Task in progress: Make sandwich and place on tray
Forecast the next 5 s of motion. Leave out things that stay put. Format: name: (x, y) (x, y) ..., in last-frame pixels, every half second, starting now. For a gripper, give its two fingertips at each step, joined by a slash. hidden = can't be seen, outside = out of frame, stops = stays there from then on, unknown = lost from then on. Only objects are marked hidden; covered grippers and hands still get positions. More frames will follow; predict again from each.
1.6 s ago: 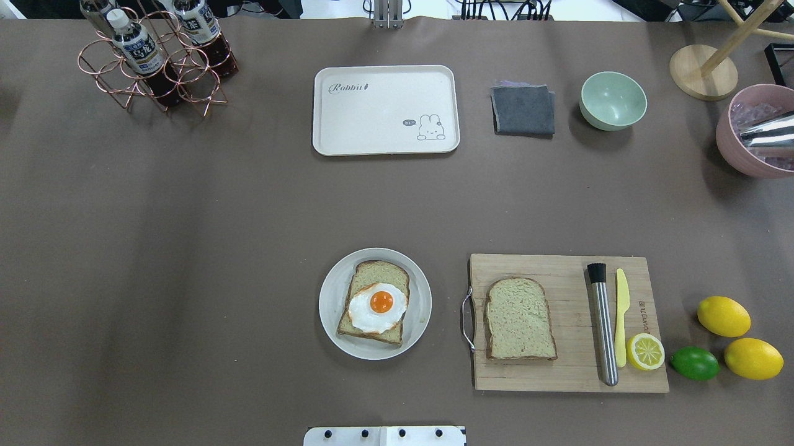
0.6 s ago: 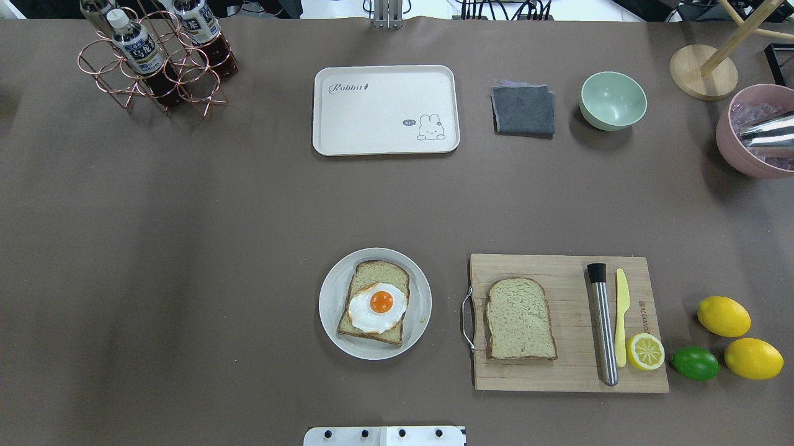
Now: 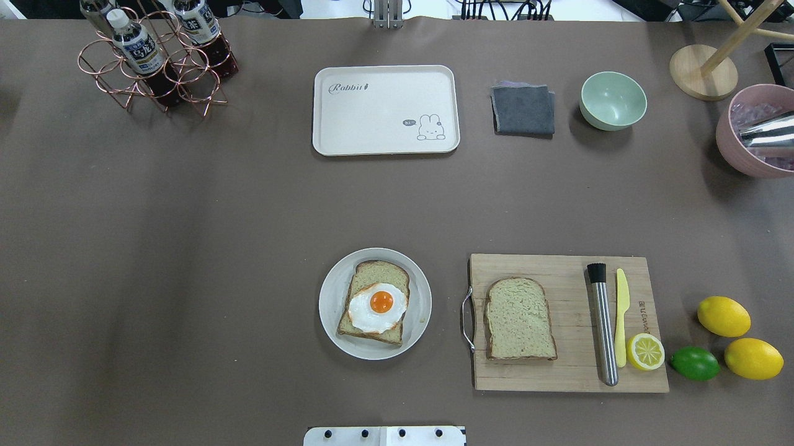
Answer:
robot's left gripper: outside outside outside outside outside outside outside (117, 141)/(158, 143) (231, 215)/(273, 213) (266, 250)/(309, 249) (268, 249)/(311, 249)
robot's right gripper: outside outside outside outside outside outside outside (741, 158)/(783, 151) (634, 204)/(680, 200) (578, 245)/(624, 246) (535, 285)/(578, 288)

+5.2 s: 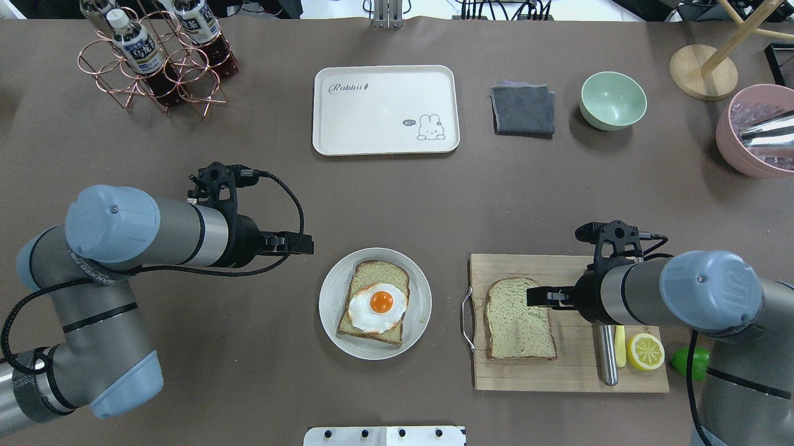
plain bread slice: (520, 320) (520, 320) (520, 320) (520, 320) (518, 317) (503, 304) (487, 290) (451, 282) (399, 289) (378, 295) (374, 298)
robot's right gripper: (530, 299)/(572, 301) (537, 322)/(574, 324) (541, 330)/(566, 331) (535, 339)/(560, 339) (539, 342)/(549, 342) (543, 336)/(547, 336) (530, 313)/(533, 314) (475, 301)/(478, 301) (421, 312)/(424, 312) (398, 319)/(401, 319) (395, 321)/(398, 321)

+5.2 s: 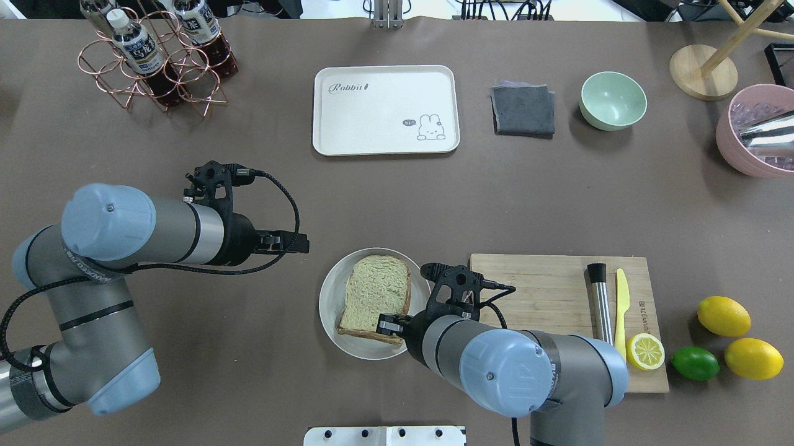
robot's left gripper: (263, 246)/(306, 246) (263, 246)/(306, 246) (263, 247)/(306, 247) (265, 248)/(308, 249) (267, 250)/(310, 250) (267, 250)/(309, 250) (267, 256)/(310, 256) (280, 282)/(316, 283) (297, 297)/(317, 298) (304, 304)/(324, 305) (317, 302)/(334, 303)
robot's right gripper: (396, 320)/(398, 321) (394, 319)/(396, 319) (380, 309)/(404, 313) (415, 253)/(464, 267) (535, 188)/(588, 189) (741, 164)/(793, 149) outside outside stops

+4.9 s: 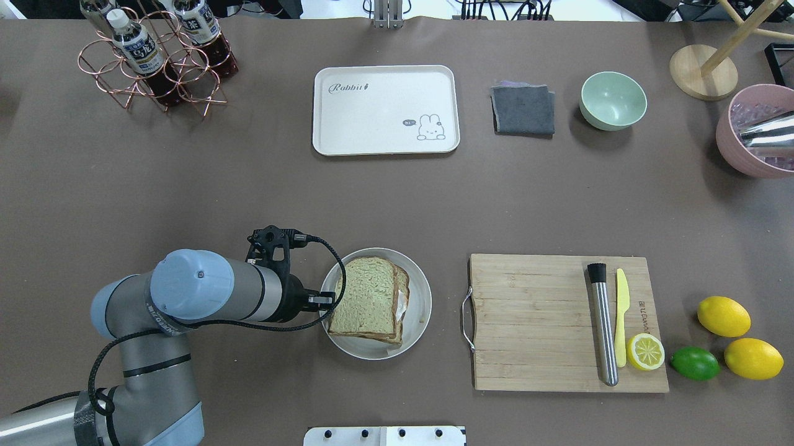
plain bread slice: (363, 297) (366, 304) (362, 288) (361, 217) (360, 143) (365, 90) (384, 91) (393, 92) stops
round white plate: (375, 304) (377, 308) (373, 291) (370, 221) (369, 148) (372, 96) (389, 98) (397, 99) stops
bread slice with egg topping: (375, 304) (376, 307) (371, 291) (369, 222) (367, 149) (371, 97) (389, 98) (398, 98) stops
fried egg: (377, 307) (379, 310) (375, 294) (373, 223) (371, 150) (375, 97) (393, 98) (402, 98) stops
robot's left gripper: (315, 302)/(332, 303) (321, 302)/(331, 303) (321, 286)/(322, 286) (313, 224)/(314, 224) (312, 141)/(313, 141) (322, 89)/(323, 89) (347, 90)/(348, 90) (340, 90)/(364, 85) (295, 92)/(337, 83) (182, 136)/(229, 130) outside/(35, 169)

